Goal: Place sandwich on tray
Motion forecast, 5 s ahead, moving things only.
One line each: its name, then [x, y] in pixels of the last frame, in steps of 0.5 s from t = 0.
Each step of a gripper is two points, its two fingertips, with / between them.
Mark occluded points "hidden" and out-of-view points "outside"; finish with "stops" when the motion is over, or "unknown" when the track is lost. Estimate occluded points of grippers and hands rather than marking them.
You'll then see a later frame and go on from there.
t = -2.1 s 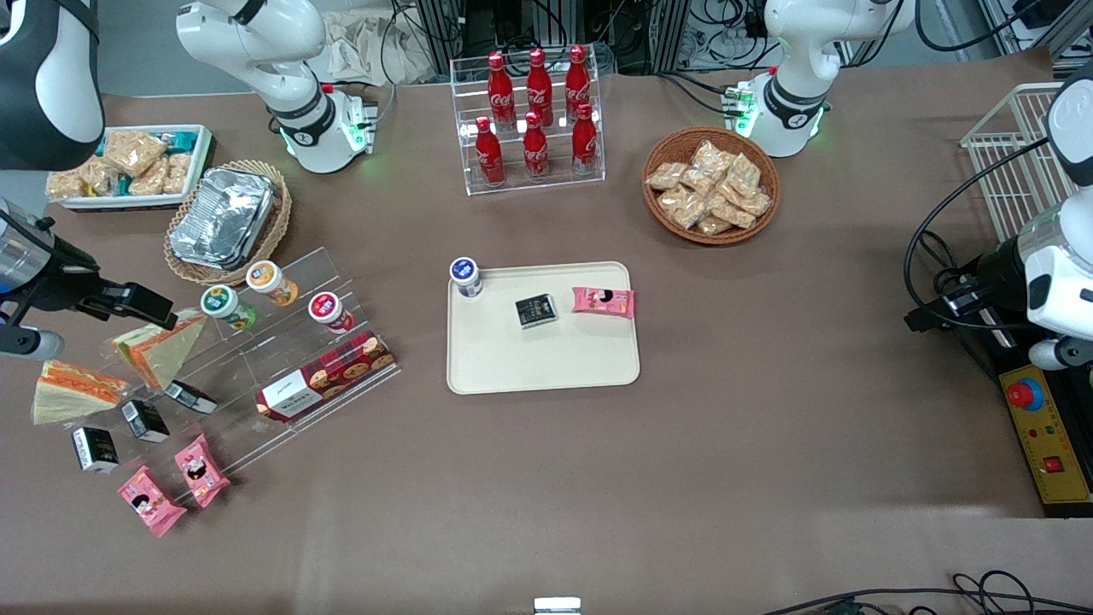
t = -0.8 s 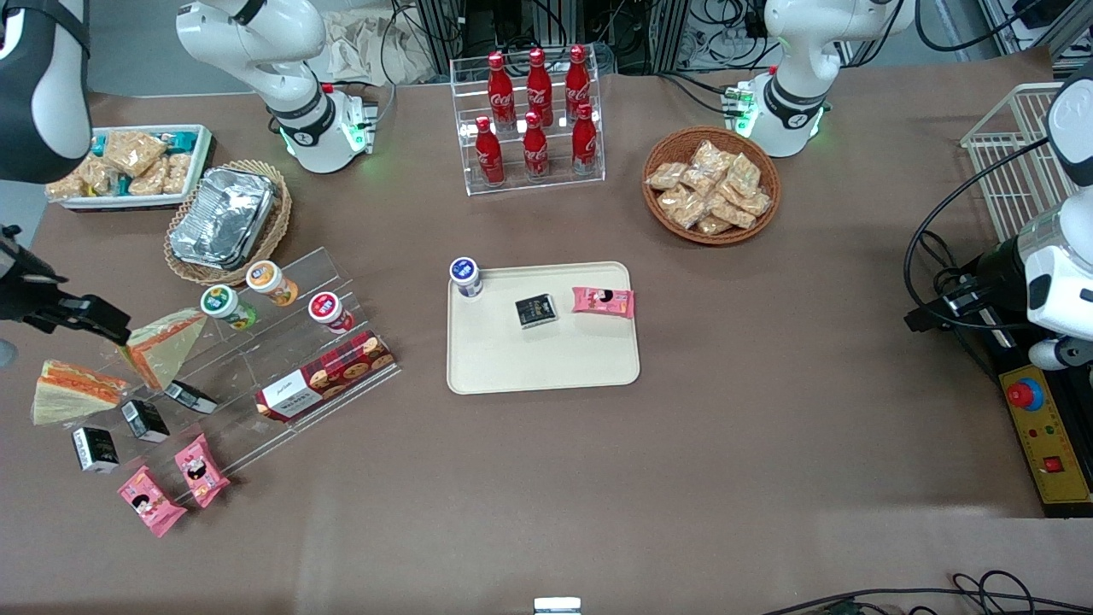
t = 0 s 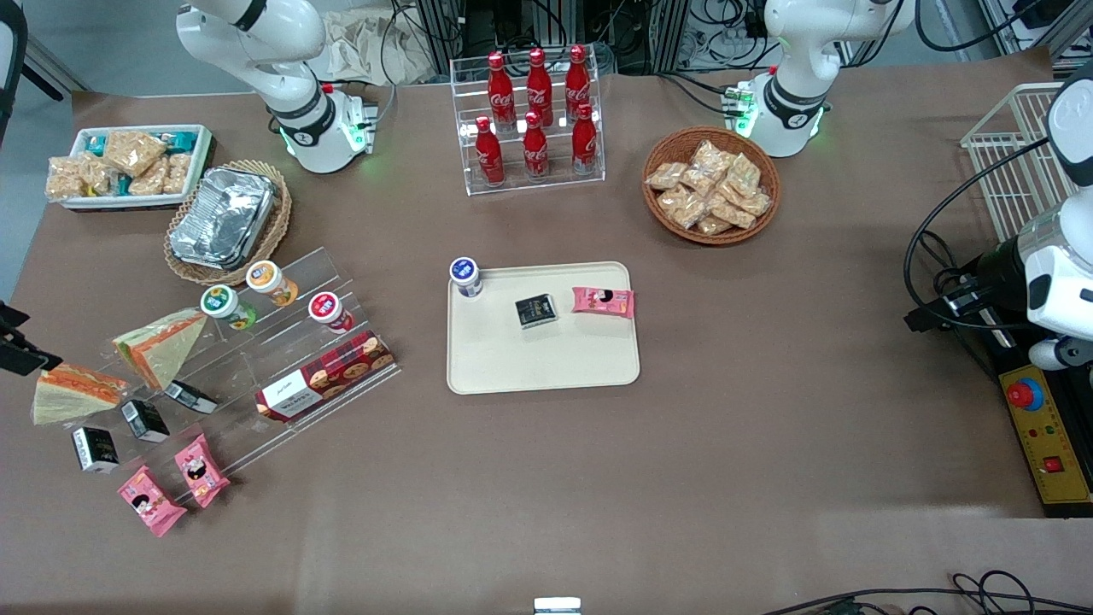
triangular sandwich: [72, 391] [72, 391] [72, 391] [72, 391] [72, 391] [75, 392] [77, 393] [72, 391] [54, 391] [53, 395] [142, 401]
gripper: [26, 324]/[56, 364] outside/[8, 387] [9, 364]/[20, 410] [15, 371]/[23, 417] [33, 377]/[37, 422] [49, 379]/[53, 423] [67, 388]/[76, 424] [68, 405]/[72, 412] [57, 409]/[57, 409] [38, 414]/[38, 414] [130, 432]/[130, 432]

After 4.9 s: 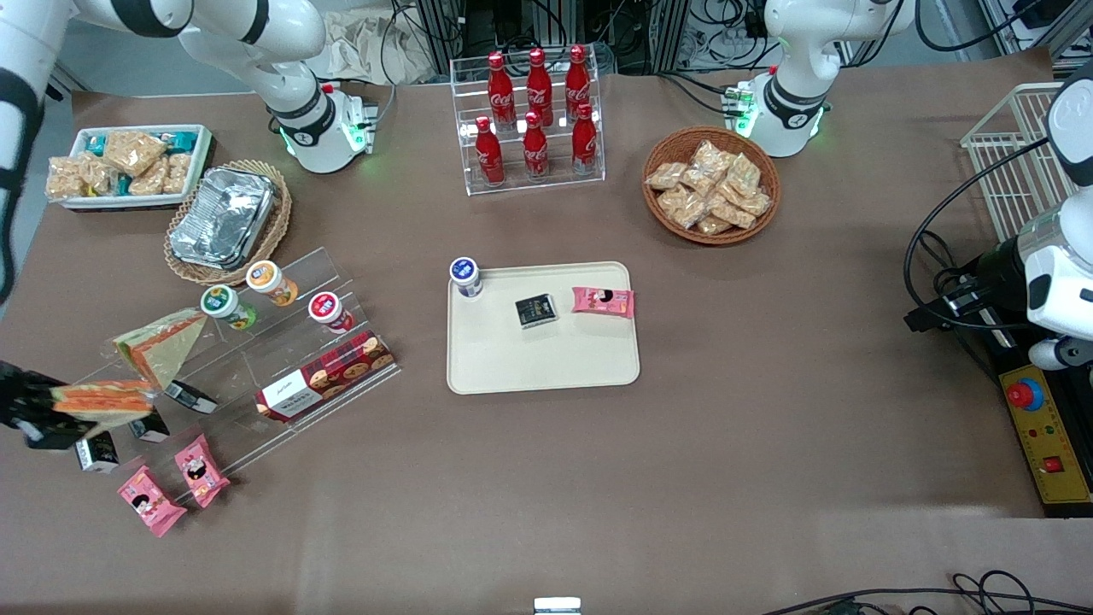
triangular sandwich: [99, 405] [268, 392] [430, 370] [512, 354] [521, 354] [526, 361] stops
gripper: [97, 430]/[97, 430] [260, 421]/[260, 421] [422, 392]/[422, 392] [515, 370]/[515, 370] [535, 363]/[535, 363] [526, 375]/[526, 375] [516, 369]/[529, 389] [520, 353]/[545, 385] [514, 329]/[544, 363] [447, 332]/[493, 357] [271, 341]/[329, 351]

